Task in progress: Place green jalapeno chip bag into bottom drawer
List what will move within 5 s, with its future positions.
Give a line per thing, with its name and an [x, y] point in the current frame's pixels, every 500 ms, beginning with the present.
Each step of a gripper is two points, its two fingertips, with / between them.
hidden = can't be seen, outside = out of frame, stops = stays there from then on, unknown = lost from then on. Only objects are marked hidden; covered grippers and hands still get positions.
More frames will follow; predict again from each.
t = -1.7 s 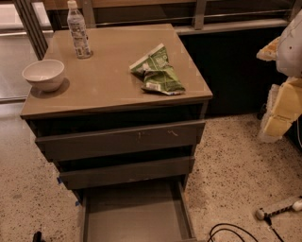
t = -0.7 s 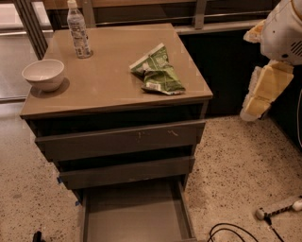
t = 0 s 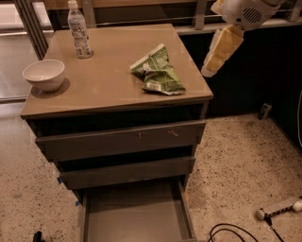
green jalapeno chip bag: [158, 73] [158, 73] [158, 73] [158, 73] [158, 73] [158, 73] [158, 73] [159, 72] [159, 71] [158, 76] [157, 84]
robot gripper: [206, 74]/[212, 9] [198, 77]/[208, 16] [187, 79]/[198, 24] [173, 79]/[185, 31] [159, 80]/[171, 38] [158, 79]/[167, 49] [157, 78]/[162, 59] [156, 76]/[158, 68] [156, 76]/[157, 72] [156, 79]/[157, 75] [159, 86]/[158, 81]

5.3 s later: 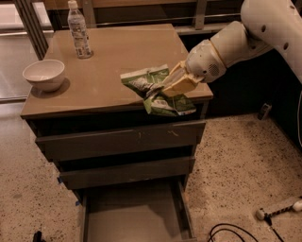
green jalapeno chip bag: [157, 92] [155, 101] [154, 126] [153, 160] [154, 170] [155, 169] [158, 167] [159, 170] [159, 173] [157, 186] [155, 199]
robot gripper: [161, 92]/[160, 86] [160, 101]/[159, 95] [158, 127]/[157, 121] [157, 162]/[156, 156] [156, 173]/[155, 167] [157, 172]/[156, 167] [159, 170]/[158, 165] [160, 173]/[159, 168] [160, 176]/[159, 171] [158, 189]/[157, 184] [155, 202]/[155, 198]

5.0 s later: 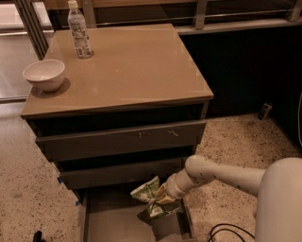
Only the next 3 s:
green jalapeno chip bag: [155, 199] [155, 201] [153, 202] [150, 203] [148, 206] stops
robot gripper: [155, 202]/[155, 198] [155, 205]/[155, 201] [153, 206]/[153, 202] [151, 208]/[151, 204] [150, 209]/[149, 205] stops

